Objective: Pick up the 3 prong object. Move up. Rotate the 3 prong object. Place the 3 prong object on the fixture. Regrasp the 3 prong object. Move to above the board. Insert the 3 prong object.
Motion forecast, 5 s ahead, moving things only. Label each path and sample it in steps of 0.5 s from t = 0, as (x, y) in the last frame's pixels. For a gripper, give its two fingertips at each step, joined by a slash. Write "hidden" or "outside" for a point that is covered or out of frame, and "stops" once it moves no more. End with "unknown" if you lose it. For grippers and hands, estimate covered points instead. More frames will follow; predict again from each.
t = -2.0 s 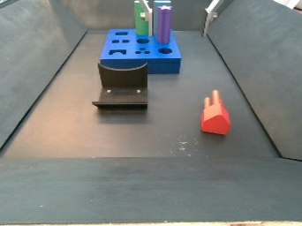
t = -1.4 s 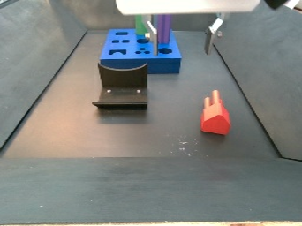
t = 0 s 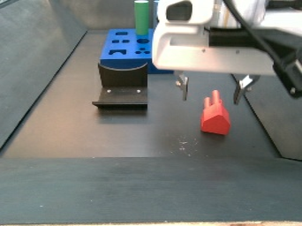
red three-prong object: (215, 115) (215, 115) (215, 115) (215, 114) (217, 111) (219, 108) (223, 95) (214, 87) (211, 85) (214, 86) (217, 87)
gripper: (188, 99)/(232, 103) (191, 112)/(232, 117) (198, 119)/(237, 124) (206, 120)/(223, 122) (206, 120)/(224, 123) (209, 116)/(227, 119) (209, 98)/(228, 101) (199, 88)/(216, 91) (200, 87)/(215, 93) (201, 86)/(213, 94) (204, 85)/(211, 95)

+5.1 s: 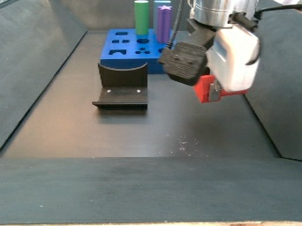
red three-prong object: (218, 87) (219, 90) (219, 92) (217, 92) (214, 93) (212, 95) (209, 103) (207, 110) stops
gripper: (205, 85)/(210, 95) (207, 85)/(207, 95) (210, 85)/(204, 95) (212, 86)/(202, 93) (215, 88)/(200, 92) (215, 89)/(199, 91) (213, 100)/(197, 101) (210, 106)/(195, 107) (210, 106)/(195, 107) (210, 106)/(195, 107) (222, 98)/(187, 100)

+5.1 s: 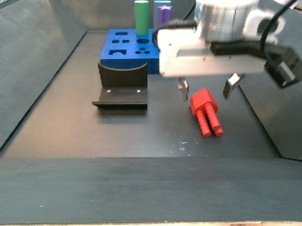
gripper: (223, 95)/(187, 97) (231, 74)/(191, 76) (230, 67)/(195, 75) (225, 65)/(199, 80) (219, 63)/(206, 82) (213, 62)/(213, 84) (206, 62)/(221, 84) (200, 63)/(227, 82) (196, 65)/(232, 80) (193, 68)/(234, 76) (192, 72)/(234, 72)

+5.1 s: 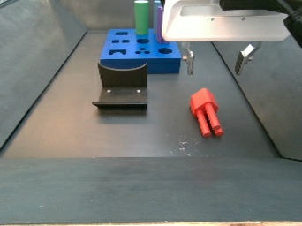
red three-prong object: (206, 110) (206, 110) (206, 110) (206, 110) (209, 102) (212, 89) (216, 65) (220, 40) (201, 33) (177, 35) (158, 37)
gripper: (192, 72)/(233, 72) (192, 81)/(231, 80) (189, 97)/(225, 96) (186, 109)/(220, 108) (196, 103)/(212, 103) (199, 88)/(216, 88) (204, 66)/(223, 66) (211, 41)/(232, 41) (183, 39)/(202, 40) (164, 40)/(181, 41) (147, 41)/(164, 42)

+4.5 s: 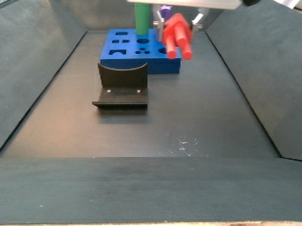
red three-prong object: (177, 35) (158, 37) (138, 22) (122, 24) (122, 35) (122, 60) (122, 77) stops
gripper: (164, 40)/(181, 41) (147, 41)/(164, 42) (127, 24)/(145, 26) (112, 21)/(130, 22) (112, 24)/(130, 24) (114, 55)/(130, 55) (114, 71)/(129, 70) (105, 72)/(138, 70) (100, 49)/(136, 48) (97, 26)/(136, 25) (99, 6)/(138, 4)

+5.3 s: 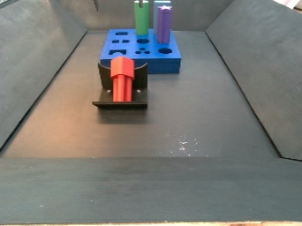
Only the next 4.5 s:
gripper: (99, 7)/(138, 5) (99, 10)/(138, 6) (99, 9)/(140, 6) (99, 8)/(141, 6) (99, 6)/(142, 4) (100, 11)/(142, 8) (106, 43)/(145, 39) (108, 66)/(144, 62) (108, 73)/(143, 70) (117, 71)/(133, 70)

